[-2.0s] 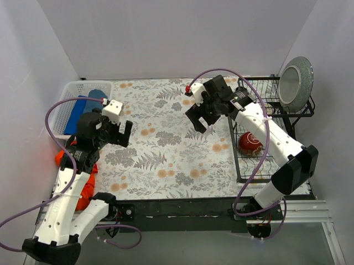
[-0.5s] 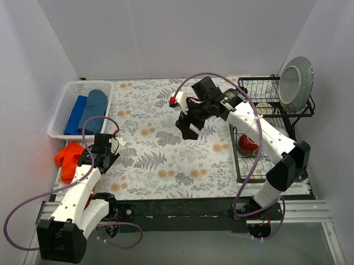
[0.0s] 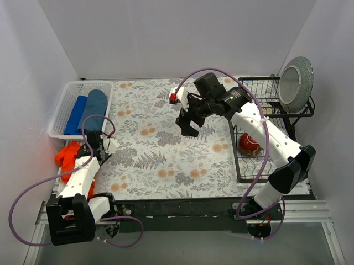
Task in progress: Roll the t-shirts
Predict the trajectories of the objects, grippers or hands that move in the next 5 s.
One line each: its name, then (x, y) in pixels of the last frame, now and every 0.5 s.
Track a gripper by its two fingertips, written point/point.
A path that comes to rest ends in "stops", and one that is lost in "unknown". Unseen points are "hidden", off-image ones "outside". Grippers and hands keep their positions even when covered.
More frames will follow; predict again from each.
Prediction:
orange t-shirt: (77, 176) (77, 176) (106, 173) (135, 162) (154, 153) (154, 153) (157, 148) (168, 129) (202, 113) (170, 109) (173, 138)
robot's left gripper: (85, 160)/(91, 165) (91, 162)/(92, 163) (126, 149)/(127, 150) (168, 123)/(170, 126) (135, 131)/(145, 138) (128, 139)/(140, 146) (124, 138)/(137, 144) (128, 121)/(141, 126) (133, 121)/(146, 125) (121, 94)/(137, 99) (129, 113)/(143, 118)
robot's right gripper: (182, 134)/(186, 116) (178, 135)/(182, 116) (181, 122)/(188, 102) (200, 111)/(211, 93) (204, 146)/(208, 129) (200, 149)/(200, 134) (198, 140)/(198, 139) (190, 87)/(190, 87) (187, 77)/(187, 77) (170, 35)/(170, 35) (220, 84)/(220, 84)

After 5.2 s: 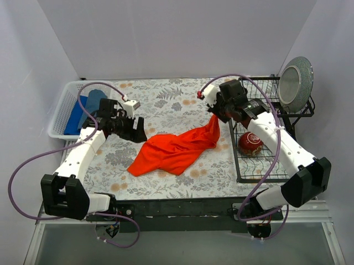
orange t-shirt: (174, 150) (173, 144) (172, 135) (165, 111) (165, 115) (170, 135) (170, 138) (170, 138) (171, 141) stops
robot's left gripper: (135, 135)/(147, 139) (145, 140)/(155, 142) (153, 127)/(154, 127) (128, 42)/(130, 43) (138, 101)/(139, 102) (141, 130)/(149, 136) (141, 124)/(151, 125) (147, 119)/(148, 119) (147, 132)/(149, 133) (136, 117)/(146, 120) (127, 118)/(136, 119)
robot's right gripper: (219, 113)/(219, 113) (214, 115)/(214, 115) (215, 112)/(215, 112) (224, 75)/(224, 75) (222, 93)/(222, 93) (224, 105)/(224, 105) (226, 108)/(226, 108) (226, 107)/(226, 107) stops

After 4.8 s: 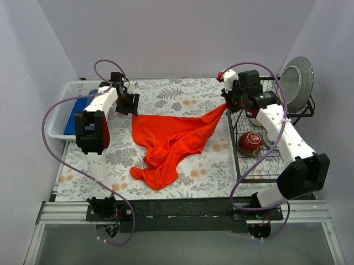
orange t-shirt: (171, 144) (171, 144) (171, 143) (168, 131) (154, 90) (157, 89) (164, 114) (165, 138) (168, 154) (165, 142) (165, 142)
robot's left gripper: (128, 115)/(138, 116) (130, 118)/(137, 119) (133, 115)/(137, 116) (127, 95)/(128, 95) (73, 49)/(75, 49) (64, 55)/(66, 55) (36, 72)/(39, 72) (58, 55)/(60, 56) (111, 106)/(112, 106) (111, 93)/(112, 94) (113, 95)/(114, 96)
robot's right gripper: (227, 105)/(227, 105) (227, 105)/(227, 105) (226, 108)/(226, 108) (226, 90)/(226, 90) (233, 48)/(233, 48) (251, 34)/(251, 34) (293, 44)/(293, 44) (265, 44)/(265, 44) (208, 88)/(208, 88) (208, 79)/(208, 79) (210, 89)/(210, 89)

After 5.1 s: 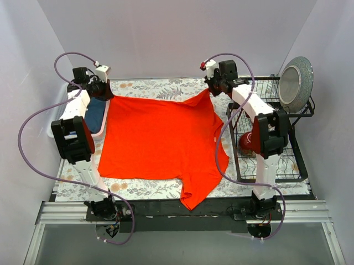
orange t-shirt: (165, 142) (166, 145) (166, 150) (167, 154) (167, 155) (167, 155) (167, 155) (167, 155) stops
robot's left gripper: (113, 96)/(114, 96) (112, 101)/(113, 102) (109, 110)/(110, 111) (108, 122)/(108, 123) (107, 130)/(107, 132) (115, 110)/(118, 120) (127, 116)/(132, 122) (121, 119)/(126, 124) (119, 121)/(120, 122) (117, 118)/(119, 119) (120, 121)/(121, 122)
robot's right gripper: (210, 90)/(210, 90) (213, 98)/(213, 98) (219, 109)/(219, 109) (217, 123)/(217, 123) (212, 144)/(214, 141) (207, 129)/(209, 124) (212, 120)/(214, 116) (215, 121)/(218, 118) (220, 120)/(220, 120) (220, 113)/(221, 111) (217, 117)/(220, 114)

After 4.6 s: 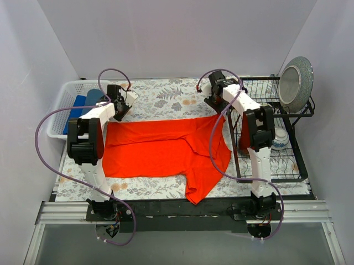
robot's left gripper: (116, 115)/(120, 118) (120, 124)/(121, 125) (111, 133)/(112, 135) (112, 139)/(115, 145) (108, 146)/(109, 147) (104, 141)/(104, 142) (105, 134)/(105, 141) (117, 127)/(119, 131) (115, 129)/(117, 131) (119, 122)/(121, 125) (120, 122)/(122, 125)
robot's right gripper: (219, 113)/(222, 110) (218, 122)/(220, 118) (221, 126)/(223, 123) (220, 125)/(222, 122) (220, 124)/(222, 121) (220, 126)/(222, 123) (219, 119)/(221, 115) (216, 121)/(219, 117) (221, 117)/(221, 116) (218, 109)/(220, 107) (218, 114)/(220, 112)

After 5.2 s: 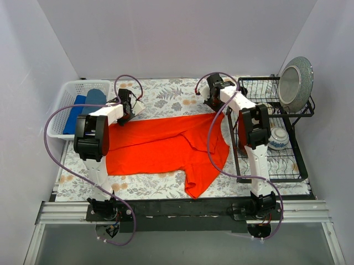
robot's left gripper: (118, 121)/(120, 123) (116, 120)/(118, 122) (120, 117)/(123, 119) (120, 118)/(122, 121) (119, 120)/(121, 122) (117, 122)/(118, 123) (127, 99)/(132, 103) (156, 116)/(163, 121) (156, 128)/(164, 130) stops
robot's right gripper: (220, 113)/(220, 113) (222, 109)/(222, 108) (219, 108)/(222, 106) (219, 104)/(222, 101) (222, 107)/(222, 107) (224, 106)/(224, 106) (215, 99)/(218, 95) (210, 133)/(212, 128) (189, 143)/(192, 136) (192, 137)/(195, 131) (197, 132)/(197, 132)

